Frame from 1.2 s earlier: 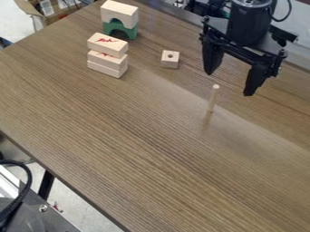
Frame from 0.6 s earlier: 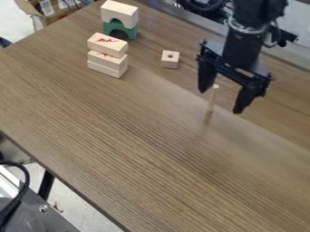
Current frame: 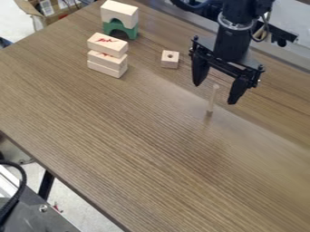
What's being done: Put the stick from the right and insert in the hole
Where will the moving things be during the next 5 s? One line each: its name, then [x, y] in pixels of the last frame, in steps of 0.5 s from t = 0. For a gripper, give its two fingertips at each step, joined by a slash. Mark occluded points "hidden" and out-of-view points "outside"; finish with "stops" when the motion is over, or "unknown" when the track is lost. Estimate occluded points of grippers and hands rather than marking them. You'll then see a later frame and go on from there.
thin wooden stick: [213, 98] [212, 97] [204, 82] [192, 52] [178, 38] [171, 40] [169, 43] [169, 44] [169, 43] [172, 39] [178, 37]
square wooden block with hole: [170, 59] [170, 59] [170, 59] [170, 59] [170, 59] [170, 59] [170, 59] [170, 59] [171, 58] [173, 53] [177, 52]
black robot gripper: [197, 85]/[231, 103] [200, 88]/[217, 96] [199, 78]/[209, 82] [188, 48]/[198, 52] [173, 33]/[183, 37] [166, 37]/[175, 39] [164, 40]/[173, 43] [163, 42]/[172, 45] [164, 40]/[173, 43] [168, 36]/[176, 39] [174, 34]/[182, 37]

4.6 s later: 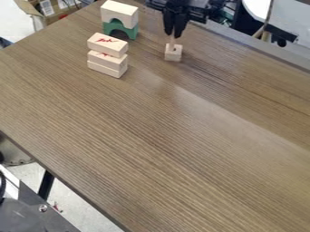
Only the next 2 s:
thin wooden stick: [173, 38] [179, 37] [183, 39] [184, 47] [185, 52]
square wooden block with hole: [173, 52] [178, 52] [181, 53] [182, 58] [183, 61]
black robot gripper: [169, 34]/[177, 38] [176, 34]/[184, 37] [179, 35]/[189, 38] [176, 40]/[192, 43] [174, 42]/[193, 45]

